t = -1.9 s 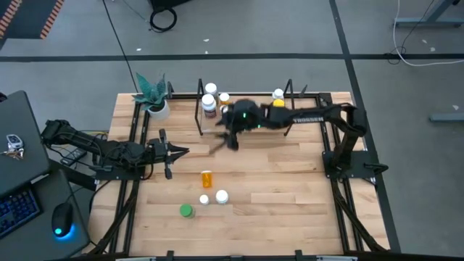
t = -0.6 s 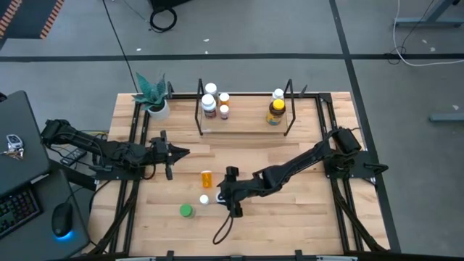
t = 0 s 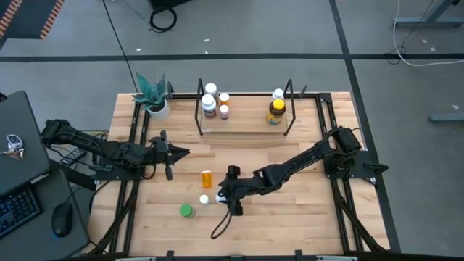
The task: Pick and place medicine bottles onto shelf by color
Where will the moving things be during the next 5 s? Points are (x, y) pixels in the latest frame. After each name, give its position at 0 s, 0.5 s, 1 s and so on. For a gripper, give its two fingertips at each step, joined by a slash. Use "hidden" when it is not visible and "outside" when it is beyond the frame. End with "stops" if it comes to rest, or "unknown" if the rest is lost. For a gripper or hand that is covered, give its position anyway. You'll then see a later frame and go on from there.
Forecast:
white bottle with wide cap: (222, 197) (221, 196) (221, 194) (221, 194) (221, 194) (221, 194) (221, 194) (221, 193) (222, 188) (225, 170) (229, 144)
robot's right gripper: (219, 200)/(219, 185) (216, 197)/(216, 181) (218, 199)/(218, 183) (217, 198)/(217, 182) (219, 198)/(219, 182) (220, 198)/(220, 183) (218, 199)/(218, 184) (218, 197)/(218, 186) (218, 193)/(218, 182) (221, 175)/(222, 163) (224, 147)/(226, 136)

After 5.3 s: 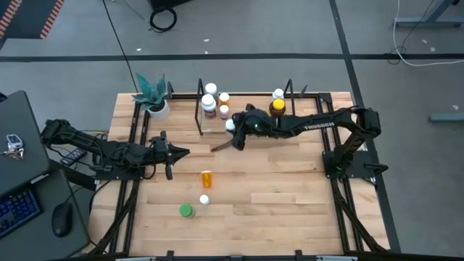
white bottle with wide cap: (231, 129) (237, 109) (240, 91) (239, 95) (240, 99) stops
robot's right gripper: (227, 130)/(231, 121) (233, 109)/(238, 101) (234, 87)/(240, 80) (232, 95)/(238, 89) (234, 97)/(241, 91) (235, 98)/(242, 92) (233, 97)/(242, 88) (230, 101)/(239, 90) (220, 130)/(226, 117) (230, 131)/(236, 116) (239, 148)/(243, 133)

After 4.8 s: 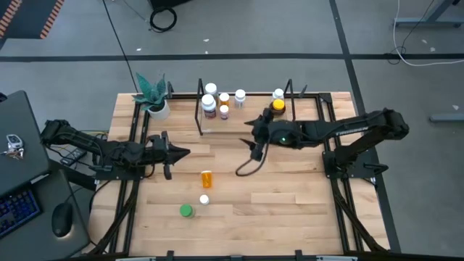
green bottle: (187, 211) (187, 211) (187, 211) (187, 211) (187, 211) hidden hidden hidden hidden (219, 181) (228, 158)
robot's left gripper: (190, 150)/(190, 151) (191, 179)/(191, 179) (193, 201)/(192, 202) (186, 200)/(184, 211) (180, 202)/(178, 218) (183, 204)/(182, 219) (188, 205)/(187, 220) (188, 207)/(187, 219) (187, 206)/(186, 217) (209, 190)/(207, 201) (226, 149)/(226, 160)
robot's right gripper: (240, 138)/(245, 123) (241, 153)/(245, 139) (241, 160)/(244, 145) (242, 169)/(245, 154) (242, 170)/(245, 154) (243, 171)/(245, 156) (243, 172)/(245, 156) (244, 173)/(246, 158) (250, 171)/(253, 155) (258, 168)/(261, 152) (266, 163)/(269, 149)

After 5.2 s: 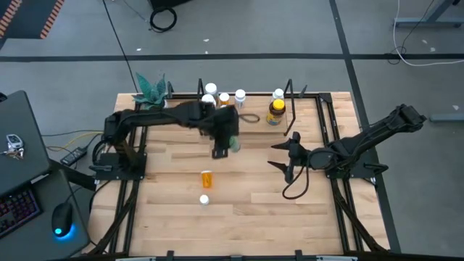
green bottle: (233, 144) (240, 126) (240, 115) (239, 113) (239, 113) (239, 113) (239, 113) hidden hidden (239, 113) (239, 113)
robot's left gripper: (229, 136)/(229, 147) (239, 116)/(240, 126) (241, 109)/(241, 119) (239, 108)/(239, 118) (238, 107)/(238, 118) (238, 104)/(238, 116) (241, 102)/(240, 114) (242, 102)/(243, 115) (229, 139)/(228, 148) (202, 177)/(200, 185) (201, 192)/(199, 198)
robot's right gripper: (268, 162)/(271, 147) (269, 161)/(273, 147) (270, 161)/(274, 146) (270, 161)/(274, 147) (270, 161)/(274, 147) (270, 161)/(274, 147) (270, 161)/(274, 147) (268, 161)/(271, 146) (258, 170)/(261, 155) stops

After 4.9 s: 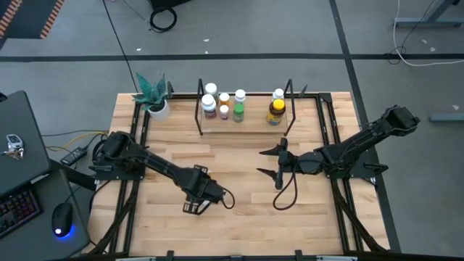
small white bottle: hidden hidden (221, 204) (226, 206) (233, 207) (234, 208) (234, 208) (234, 208) hidden hidden hidden
robot's left gripper: (199, 189)/(197, 195) (212, 198)/(210, 203) (217, 196)/(216, 201) (216, 212)/(214, 216) (229, 205)/(228, 208) (230, 192)/(230, 194) (219, 186)/(219, 187) (206, 176)/(205, 176) (194, 169)/(194, 170) stops
robot's right gripper: (257, 168)/(259, 153) (256, 168)/(259, 153) (256, 168)/(259, 153) (256, 169)/(259, 153) (256, 169)/(259, 154) (256, 177)/(256, 161) (244, 197)/(240, 182) (237, 211)/(231, 196) (229, 215)/(222, 200) (228, 210)/(221, 195) (228, 210)/(221, 195)

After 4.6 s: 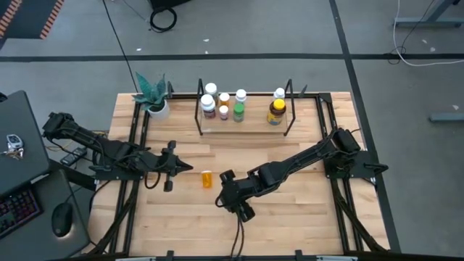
robot's right gripper: (228, 210)/(221, 195) (228, 210)/(221, 195) (228, 210)/(221, 196) (230, 212)/(223, 197) (234, 220)/(226, 206) (236, 217)/(230, 203) (234, 213)/(230, 204) (234, 204)/(231, 196) (233, 178)/(231, 169) (241, 141)/(243, 133) (248, 121)/(253, 115)

